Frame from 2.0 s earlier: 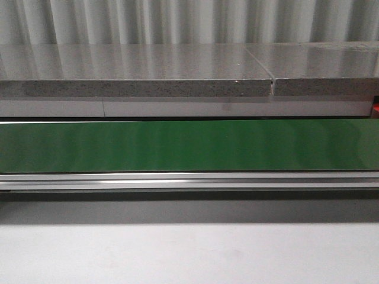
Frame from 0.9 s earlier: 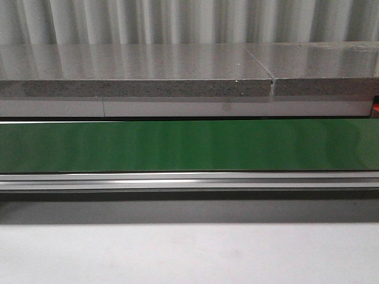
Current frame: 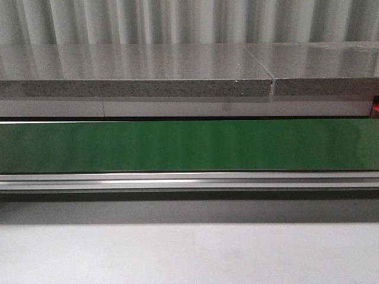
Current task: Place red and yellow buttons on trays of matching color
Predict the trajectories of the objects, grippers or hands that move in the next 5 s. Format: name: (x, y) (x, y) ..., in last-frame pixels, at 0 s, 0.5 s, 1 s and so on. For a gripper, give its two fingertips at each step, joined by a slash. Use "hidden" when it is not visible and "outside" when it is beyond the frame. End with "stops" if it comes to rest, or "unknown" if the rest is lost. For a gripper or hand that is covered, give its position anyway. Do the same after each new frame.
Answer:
yellow push button: hidden hidden hidden (1, 135) (10, 130) (27, 128) (49, 128) (71, 128) (89, 127) (113, 127) (134, 127)

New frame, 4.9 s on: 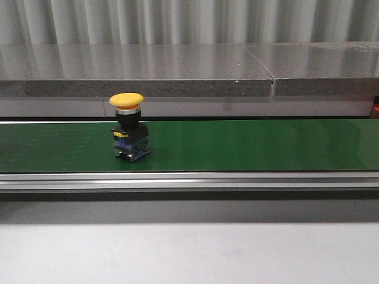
yellow push button: (130, 127) (152, 126) (174, 126) (195, 126) (216, 126) (237, 126) (259, 125) (282, 125) (304, 125) (321, 124) (356, 102)
red push button: hidden hidden hidden hidden (10, 123) (26, 123) (43, 122) (64, 121) (85, 121) (105, 121) (126, 121)
robot's right gripper: outside outside outside outside outside outside outside outside (348, 82)/outside (326, 111)/(350, 108) (344, 93)/(367, 91)

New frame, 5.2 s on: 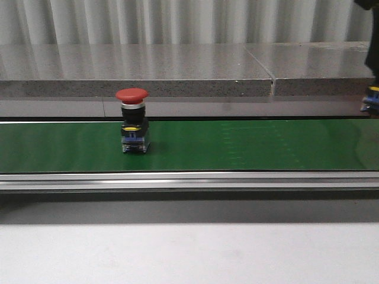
red push button: (134, 121) (153, 120) (174, 120) (193, 120) (213, 120) (235, 120) (257, 119) (280, 119) (301, 119) (318, 118) (336, 117)
robot's right gripper: outside outside outside outside outside outside outside outside (338, 91)/outside (321, 103)/(363, 103) (329, 99)/(352, 99)

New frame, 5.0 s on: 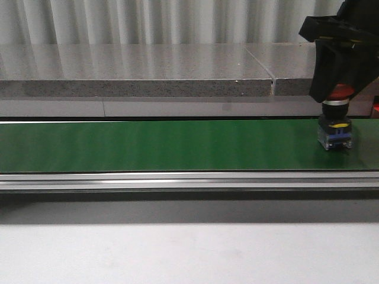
robot's right gripper: (329, 99)/(352, 99) outside outside outside outside outside outside outside outside outside outside

